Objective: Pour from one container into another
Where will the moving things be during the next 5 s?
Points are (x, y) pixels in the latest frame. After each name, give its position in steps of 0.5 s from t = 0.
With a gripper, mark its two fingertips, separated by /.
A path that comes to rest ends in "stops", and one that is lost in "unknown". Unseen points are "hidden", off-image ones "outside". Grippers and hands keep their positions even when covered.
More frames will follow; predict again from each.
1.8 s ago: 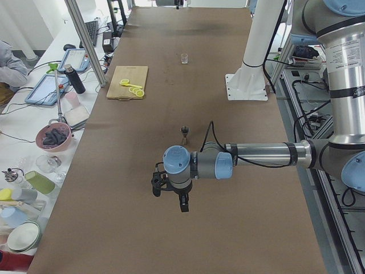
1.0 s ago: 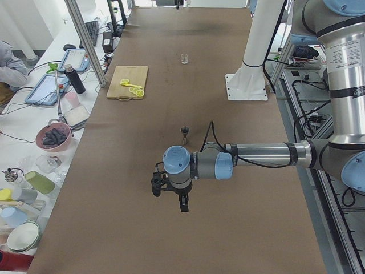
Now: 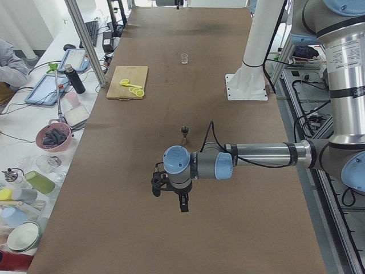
robot's left gripper: (185, 207)/(184, 187) (185, 207)/(184, 187) (186, 208)/(184, 187) (186, 208)/(185, 187) (186, 208)/(185, 187) (186, 208)/(185, 187) (183, 206)/(182, 185) (172, 185)/(176, 166) (162, 156)/(171, 140) (165, 133)/(176, 121) (168, 123)/(179, 112)
robot's right gripper: (180, 11)/(183, 7) (179, 10)/(182, 7) (174, 10)/(177, 6) (169, 13)/(170, 10) (169, 22)/(168, 19) (174, 24)/(170, 23) (178, 26)/(172, 25) (182, 28)/(174, 28) (184, 33)/(175, 33) (183, 38)/(175, 37) (182, 40)/(173, 39)

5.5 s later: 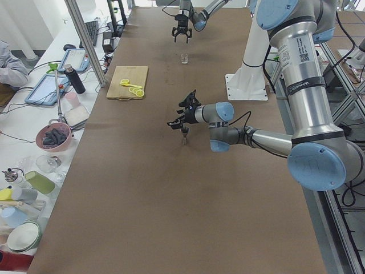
small clear glass cup: (184, 59) (184, 59) (184, 59) (184, 59) (184, 59) (184, 59) (184, 59) (184, 59) (184, 58) (182, 55) (178, 48)
robot's left gripper: (168, 123)/(177, 112) (177, 117)/(185, 105) (181, 125)/(187, 112) (188, 129)/(191, 116) (190, 133)/(192, 120) (190, 137)/(192, 123) (191, 139)/(192, 125) (191, 140)/(192, 126) (191, 142)/(191, 128) (190, 142)/(191, 129) (186, 144)/(186, 131)
robot's right gripper: (188, 45)/(177, 44) (192, 48)/(181, 48) (193, 51)/(182, 51) (190, 55)/(180, 55) (188, 57)/(178, 57) (190, 58)/(179, 59) (192, 60)/(181, 60) (192, 61)/(181, 62) (191, 62)/(183, 62) (186, 58)/(180, 58) (180, 51)/(174, 51)

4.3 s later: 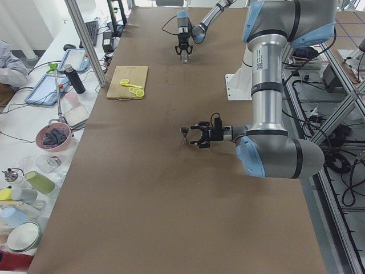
small clear glass cup: (184, 58) (179, 51) (175, 44) (171, 39) (169, 35) (168, 32) (165, 28) (163, 24) (163, 20) stops
steel jigger: (185, 135) (185, 135) (185, 135) (184, 134) (181, 127) (178, 120) (171, 105) (164, 89) (163, 76) (161, 67) (157, 61)
robot's left gripper: (190, 142)/(191, 128) (188, 142)/(189, 130) (184, 144)/(183, 132) (182, 142)/(182, 133) (179, 137)/(179, 134) (175, 126)/(174, 124) (170, 107)/(170, 105) (160, 92)/(160, 90) (159, 78)/(160, 77) (159, 68)/(160, 66) (156, 60)/(157, 59)
robot's right gripper: (188, 61)/(182, 61) (183, 54)/(177, 54) (178, 48)/(172, 47) (174, 43)/(168, 42) (173, 39)/(167, 38) (171, 37)/(165, 36) (169, 34)/(163, 33) (168, 30)/(161, 29) (169, 26)/(162, 25) stops

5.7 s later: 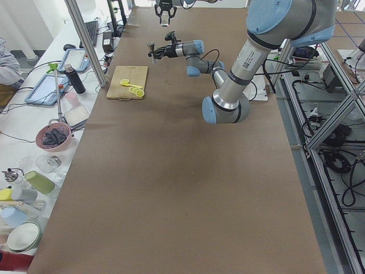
small clear glass cup: (165, 21) (167, 23) (169, 26) (168, 26) (164, 25) (162, 28) (160, 30) (158, 32) (159, 34) stops
steel jigger: (152, 53) (153, 53) (155, 53) (157, 53) (159, 53) stops
robot's left gripper: (149, 56)/(150, 54) (150, 55)/(152, 53) (152, 56)/(154, 54) (155, 57)/(156, 55) (156, 57)/(157, 55) stops
robot's right gripper: (170, 27)/(163, 26) (174, 33)/(167, 32) (177, 36)/(169, 36) (173, 31)/(166, 31) (169, 29)/(162, 29) (167, 35)/(160, 35) (164, 35)/(156, 35) (164, 36)/(156, 37) (165, 39)/(158, 39) stops

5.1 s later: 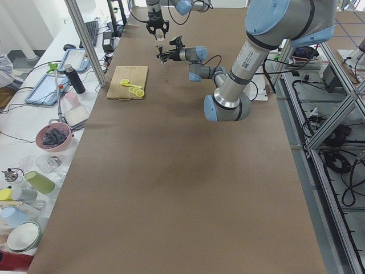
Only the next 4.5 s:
small clear glass cup: (160, 36) (159, 36) (158, 37) (159, 38) (159, 38) (159, 38) (160, 38) (159, 37) (156, 29) (152, 21)
robot's right gripper: (166, 39)/(159, 41) (166, 38)/(159, 40) (164, 39)/(157, 41) (165, 39)/(158, 41) (165, 39)/(159, 41) (166, 39)/(159, 41) (166, 38)/(159, 41) (166, 39)/(159, 41) (163, 34)/(156, 36) (158, 25)/(151, 26)

